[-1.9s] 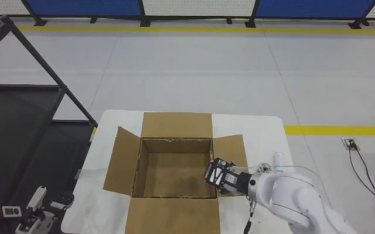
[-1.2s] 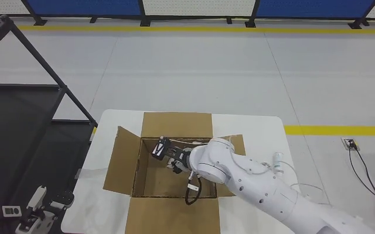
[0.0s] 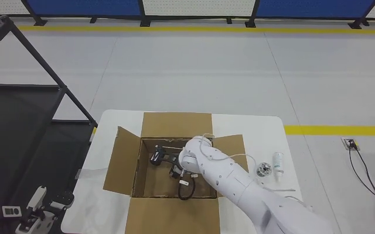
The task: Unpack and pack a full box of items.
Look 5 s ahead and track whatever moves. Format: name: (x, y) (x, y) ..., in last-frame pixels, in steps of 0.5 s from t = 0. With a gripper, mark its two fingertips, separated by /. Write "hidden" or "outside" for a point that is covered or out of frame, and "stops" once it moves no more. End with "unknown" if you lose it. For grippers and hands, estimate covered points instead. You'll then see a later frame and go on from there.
round metal part with holes: (264, 170) (264, 170) (264, 170) (264, 170) (264, 170) (264, 170) (264, 170) (264, 170) (264, 170) (264, 167) (267, 158)
robot's right gripper: (171, 176)/(176, 165) (169, 179)/(176, 165) (164, 184)/(176, 156) (155, 178)/(164, 147) (152, 165)/(163, 132) (176, 164)/(194, 129) (224, 159)/(252, 134) (252, 170)/(272, 146) (254, 178)/(268, 157) (257, 183)/(270, 163) (258, 169)/(264, 163)

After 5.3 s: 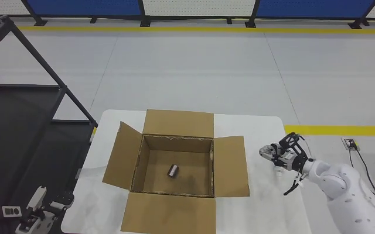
round metal part with holes: (268, 152) (257, 127) (198, 149) (185, 162) stops
robot's right gripper: (262, 154)/(270, 148) (250, 132)/(261, 123) (194, 155)/(198, 142) (182, 169)/(185, 158) (182, 174)/(186, 160) (181, 179)/(187, 152) (179, 169)/(184, 139) (186, 166)/(191, 132) (231, 152)/(263, 133) (263, 162)/(298, 162) (269, 165)/(296, 167)

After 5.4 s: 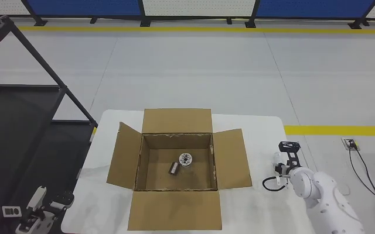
white glue bottle: (279, 165) (279, 164) (279, 160) (281, 148) (279, 127) (213, 129) (184, 157) (184, 169) (184, 180) (185, 184) (184, 186)
robot's right gripper: (271, 165)/(290, 166) (270, 165)/(287, 166) (270, 164)/(286, 165) (274, 159)/(281, 159) (272, 127)/(281, 127) (209, 134)/(214, 126) (183, 164)/(184, 155) (180, 178)/(179, 170) (184, 186)/(183, 177) (182, 189)/(181, 164) (169, 174)/(169, 141)

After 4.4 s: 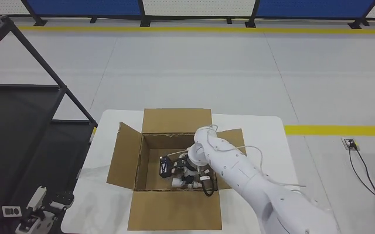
robot's left gripper: (68, 193)/(40, 188) (68, 193)/(40, 188) (69, 192)/(41, 187) (104, 180)/(102, 175) (133, 181)/(138, 180) (146, 181)/(157, 181) (151, 182)/(165, 181) (153, 183)/(168, 182) (152, 185)/(167, 183) (151, 185)/(163, 180) (147, 183)/(157, 173)
robot's right gripper: (183, 190)/(182, 169) (170, 176)/(170, 144) (168, 174)/(168, 141) (166, 170)/(166, 134) (216, 168)/(214, 131) (240, 173)/(236, 136) (257, 159)/(253, 132) (257, 156)/(252, 147) (245, 163)/(233, 151) (213, 176)/(203, 159) (194, 172)/(190, 158)

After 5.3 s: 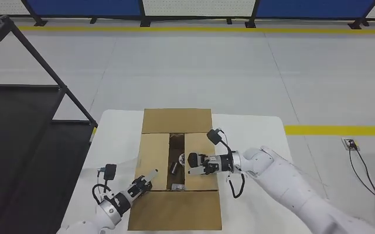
robot's left gripper: (146, 181)/(156, 170) (145, 181)/(156, 169) (145, 181)/(158, 168) (144, 176)/(154, 164) (108, 180)/(104, 172) (110, 183)/(112, 173) (120, 200)/(125, 191) (130, 209)/(138, 203) (132, 206)/(133, 201) (132, 194)/(127, 189) (134, 179)/(133, 170)
robot's right gripper: (190, 173)/(189, 159) (185, 176)/(186, 160) (182, 176)/(182, 160) (193, 164)/(187, 147) (203, 144)/(199, 131) (208, 123)/(208, 118) (209, 112)/(220, 116) (202, 119)/(211, 125) (205, 121)/(209, 126) (206, 119)/(209, 121) (202, 118)/(204, 117)

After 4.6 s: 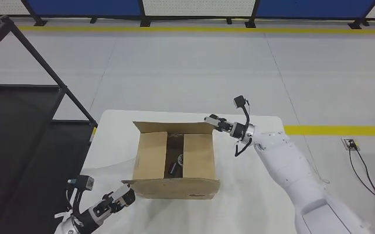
clear tape strip: (108, 170) (108, 170) (108, 170) (108, 170) (108, 170) (108, 170) (108, 170) (108, 170) (108, 169) (105, 166) (96, 157)
robot's left gripper: (132, 191)/(127, 186) (134, 176)/(135, 166) (138, 170)/(147, 159) (140, 168)/(150, 158) (142, 166)/(156, 156) (143, 164)/(158, 153) (109, 166)/(107, 148) (108, 183)/(102, 161) (122, 177)/(115, 154) (123, 167)/(110, 144) (111, 153)/(88, 134)
robot's right gripper: (206, 119)/(208, 120) (201, 120)/(203, 118) (209, 122)/(206, 124) (202, 129)/(200, 135) (204, 131)/(200, 149) (200, 139)/(199, 156) (200, 147)/(200, 159) stops

